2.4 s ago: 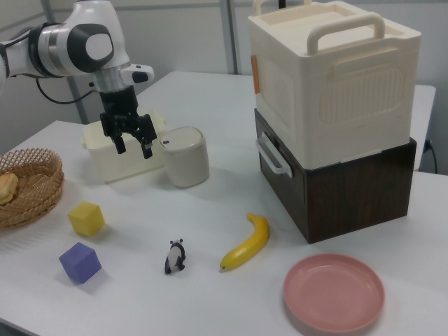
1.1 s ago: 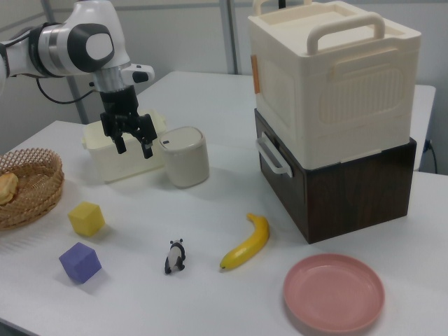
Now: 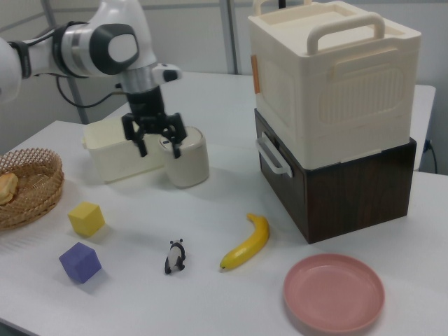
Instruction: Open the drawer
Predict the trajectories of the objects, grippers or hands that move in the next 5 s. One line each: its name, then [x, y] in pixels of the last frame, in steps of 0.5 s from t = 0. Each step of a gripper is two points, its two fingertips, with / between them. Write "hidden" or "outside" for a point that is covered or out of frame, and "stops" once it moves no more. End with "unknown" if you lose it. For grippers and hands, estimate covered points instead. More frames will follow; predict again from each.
gripper: [178, 157]/[148, 156] [230, 153]/[197, 155] [274, 163]/[244, 167] [285, 165]/[255, 168] [273, 150]/[243, 158] [270, 148]/[246, 159] [276, 144]/[256, 159] [267, 150]/[251, 163] [263, 150]/[252, 160] [263, 151]/[254, 158] [271, 158]/[263, 164]

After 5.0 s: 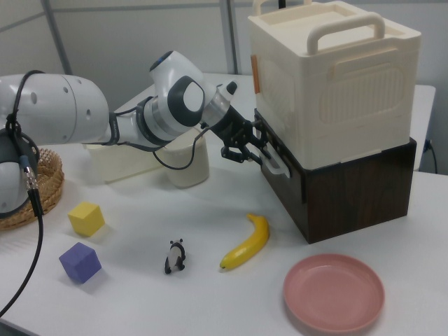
wooden drawer with white handle: [313, 155] [312, 155] [305, 157] [292, 159] [280, 162] [270, 164] [262, 166] [254, 168] stops
dark wooden cabinet: [335, 168] [335, 168] [334, 168] [332, 168] [330, 169] [329, 169] stops
large cream box with handles: [333, 84] [333, 84] [332, 84] [331, 84] [329, 85] [327, 85] stops
gripper: [270, 157]/[262, 163] [271, 158]/[265, 163] [267, 158]/[261, 162] [253, 162]/[249, 166] [236, 165]/[232, 169] [208, 163]/[203, 166] [204, 163]/[200, 166] [196, 162]/[183, 167] [183, 157]/[156, 161] [157, 155]/[137, 151] [149, 153]/[131, 145]

